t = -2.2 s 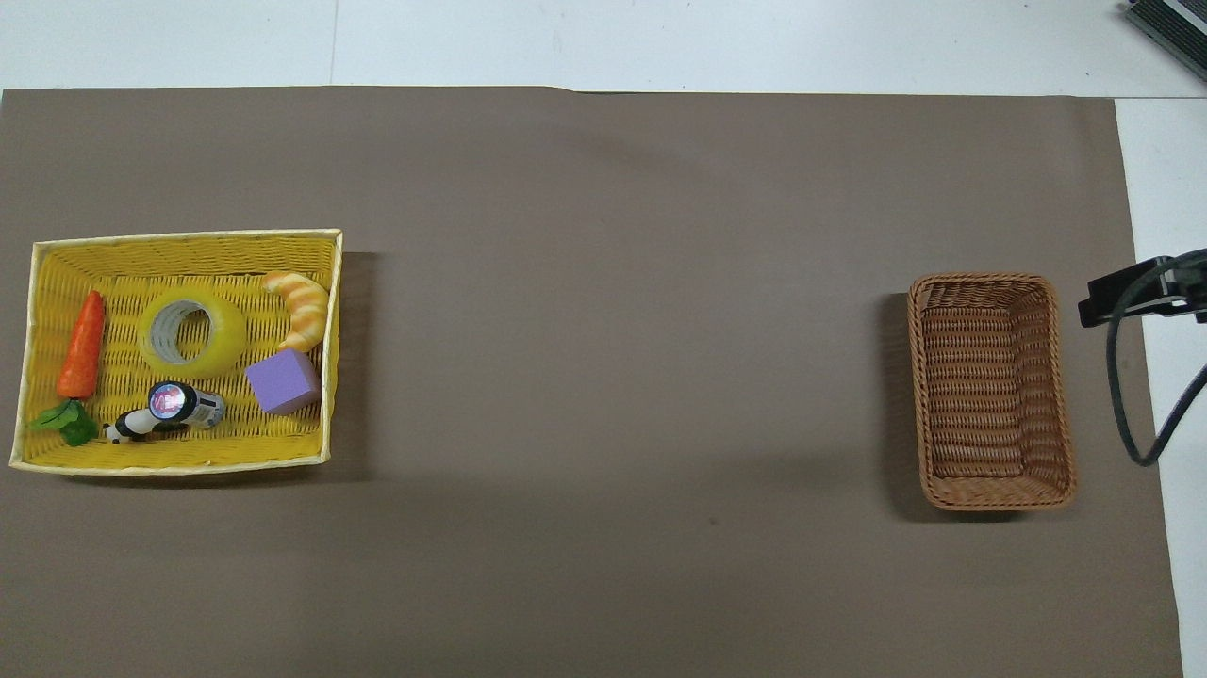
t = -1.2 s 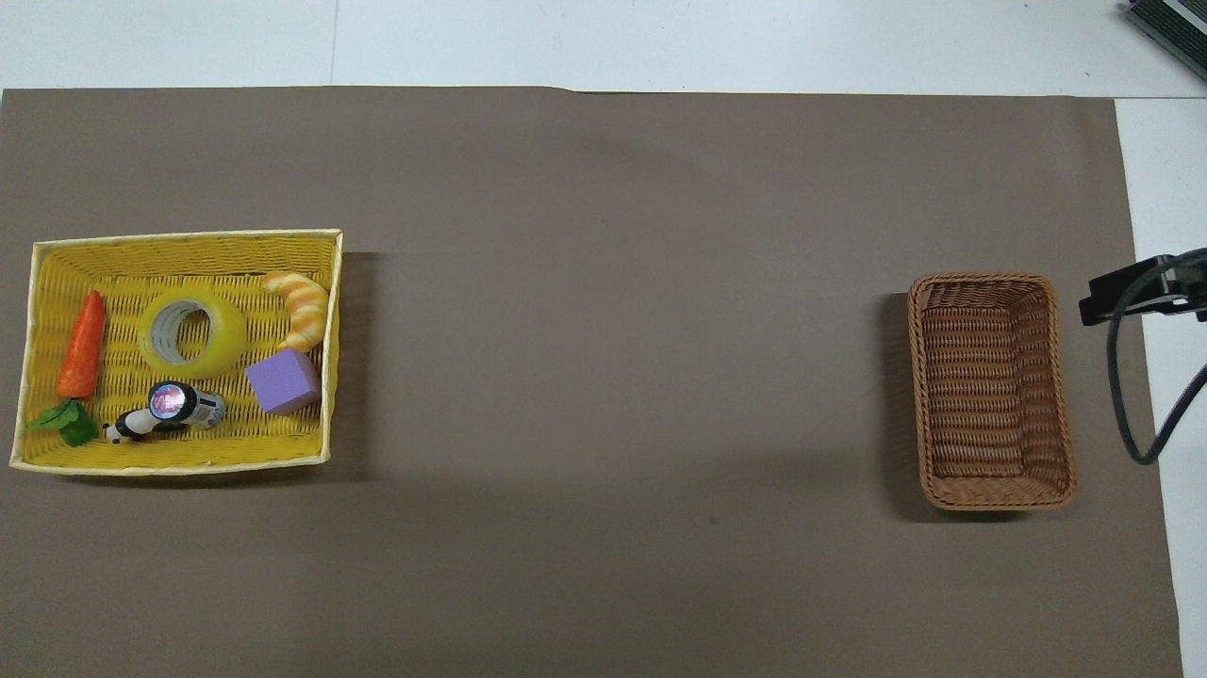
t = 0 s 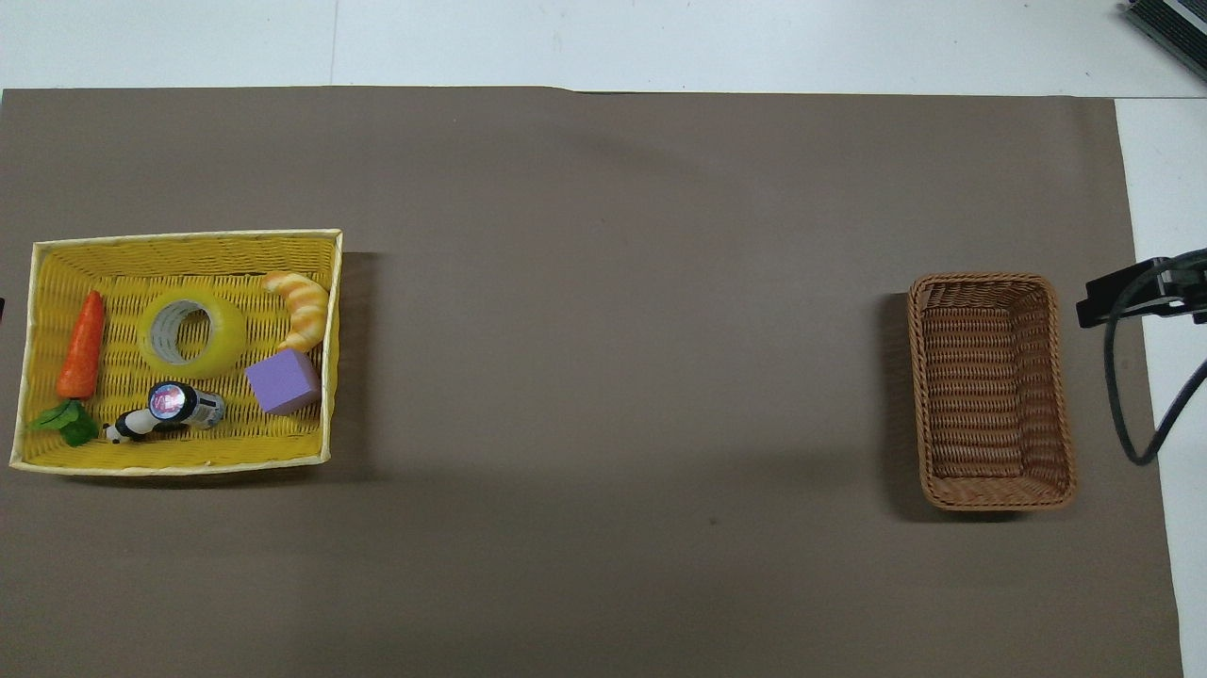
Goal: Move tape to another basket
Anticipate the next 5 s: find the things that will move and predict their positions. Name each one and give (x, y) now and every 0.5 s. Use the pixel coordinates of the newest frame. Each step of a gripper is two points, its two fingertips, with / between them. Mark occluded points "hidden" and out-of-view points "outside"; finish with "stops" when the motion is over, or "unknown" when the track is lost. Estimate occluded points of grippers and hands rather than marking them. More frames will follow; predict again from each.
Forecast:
yellow tape roll: (192, 331) (192, 331) (192, 331) (192, 331) (192, 331) (191, 332) (189, 333) (212, 327) (306, 323) (430, 339) (524, 365)
robot's left gripper: outside (54, 296)/outside (116, 293)/(27, 285) (137, 292)/(57, 287) (167, 308)/(98, 302) (176, 331)/(121, 325) (159, 334)/(143, 333) (178, 318)/(163, 317) (265, 319)/(250, 318) (407, 336)/(392, 338) (499, 366)/(483, 368)
robot's right gripper: (1195, 311)/(1089, 314) (1195, 311)/(1089, 314) (1190, 323)/(1085, 327) (1187, 320)/(1083, 323) (1187, 321)/(1082, 324) (1184, 320)/(1080, 324) (1182, 320)/(1078, 324) (1174, 322)/(1070, 328) (1094, 325)/(1006, 328) (953, 337)/(886, 337) (835, 364)/(781, 359)

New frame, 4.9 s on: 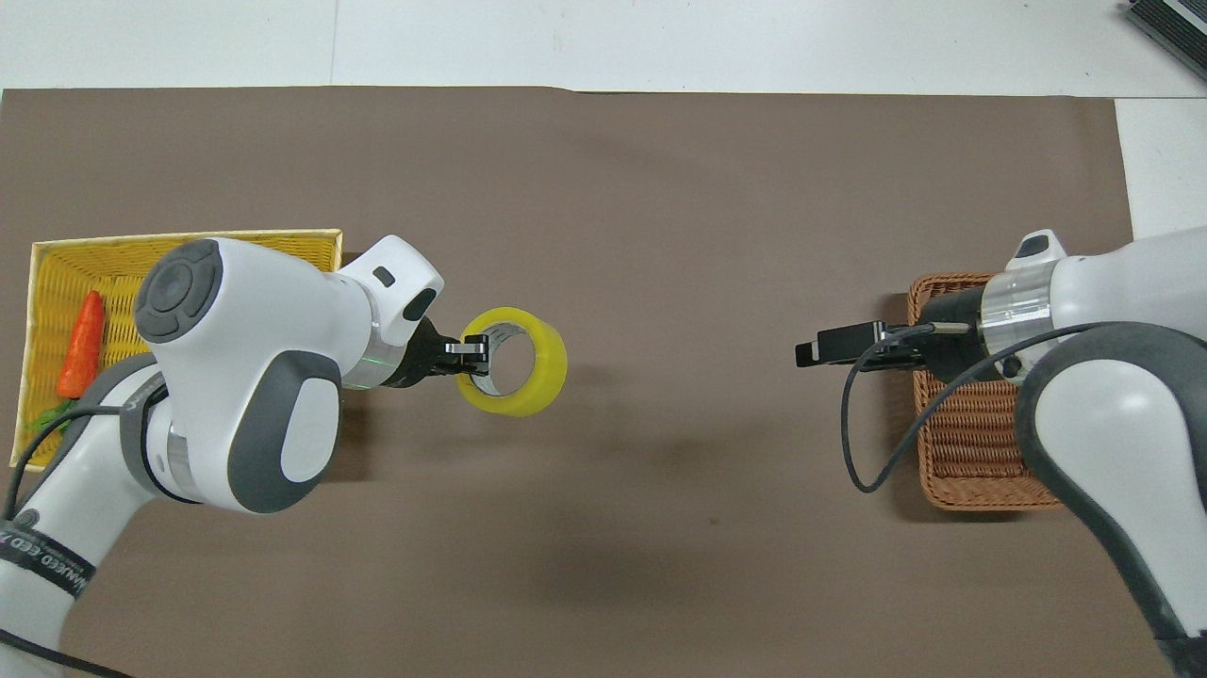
yellow tape roll: (511, 362) (574, 380) (617, 397) (621, 390) (627, 385) (627, 380) (641, 375) (683, 364) (783, 335) (884, 325) (1012, 353)
robot's left gripper: (484, 362)/(469, 364) (546, 382)/(530, 384) (586, 397)/(569, 399) (589, 389)/(572, 391) (598, 384)/(581, 386) (601, 360)/(563, 364) (554, 329)/(498, 337) (385, 294)/(317, 296) (173, 240)/(82, 228) (17, 254)/outside outside
robot's right gripper: (860, 361)/(804, 356) (745, 373)/(694, 363) (676, 380)/(622, 366) (675, 383)/(623, 367) (647, 378)/(633, 373) (641, 376)/(641, 376) (644, 376)/(644, 376) (689, 366)/(689, 366) (799, 331)/(799, 331) (899, 326)/(899, 326) (1037, 355)/(1037, 355)

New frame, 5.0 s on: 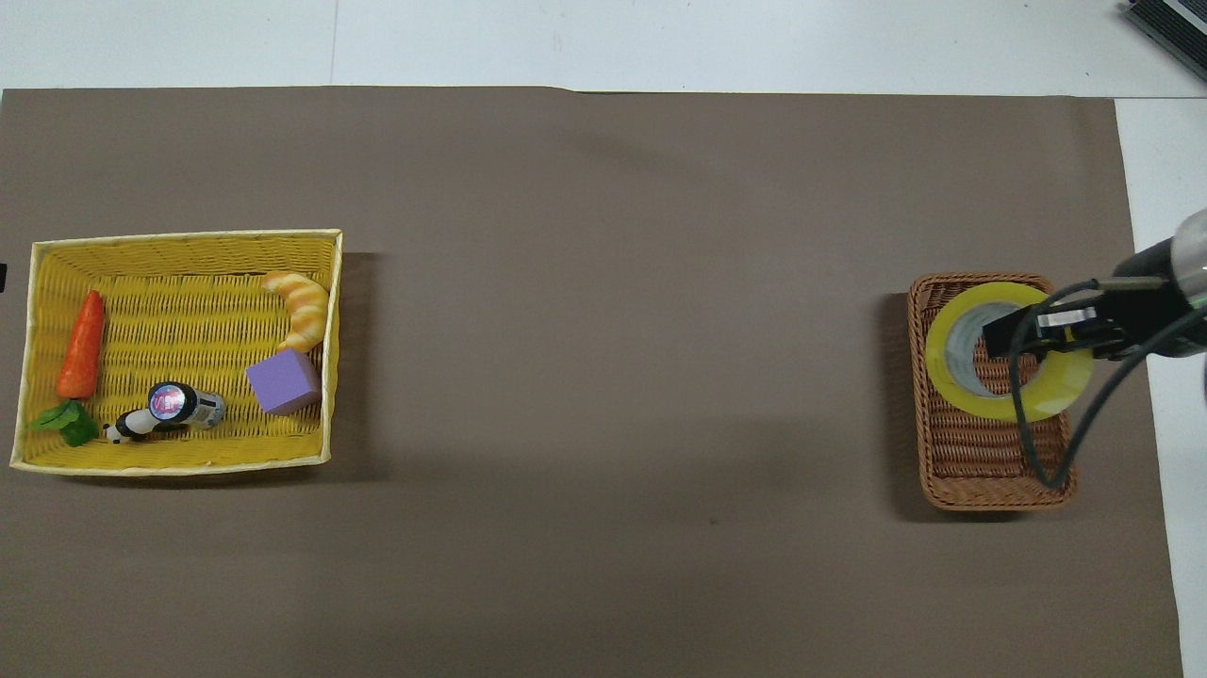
yellow tape roll: (1009, 352) (1063, 376) (1024, 399) (1009, 421) (996, 419) (1013, 420) stops
robot's right gripper: (1029, 354)/(1029, 354) (1088, 379)/(1088, 379) (1045, 400)/(1045, 400) (1028, 424)/(1028, 424) (1035, 424)/(997, 422) (1077, 408)/(1004, 406) (1122, 360)/(1040, 359) (1092, 308)/(1004, 307) (1152, 287)/(1054, 285) outside/(1101, 327) outside/(1118, 356)

